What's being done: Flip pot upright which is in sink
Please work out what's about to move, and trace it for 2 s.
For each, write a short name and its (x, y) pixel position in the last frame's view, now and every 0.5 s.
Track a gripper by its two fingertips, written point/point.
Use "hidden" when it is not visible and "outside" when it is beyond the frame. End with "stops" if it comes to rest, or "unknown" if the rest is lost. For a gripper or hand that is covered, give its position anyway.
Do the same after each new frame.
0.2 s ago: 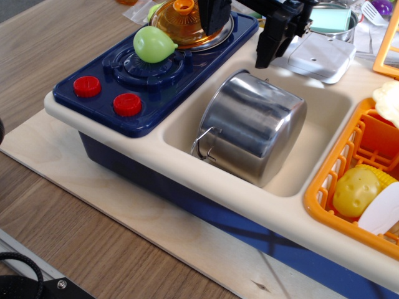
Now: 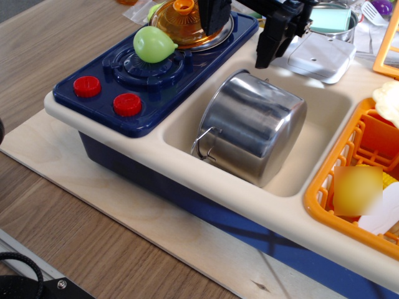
stainless steel pot: (251, 128) (251, 128) (251, 128) (266, 131) (267, 133)
black robot gripper: (211, 33)/(262, 66) (210, 57)/(259, 75) (206, 83)/(255, 89) (241, 95)/(290, 107) (274, 108)/(309, 120)

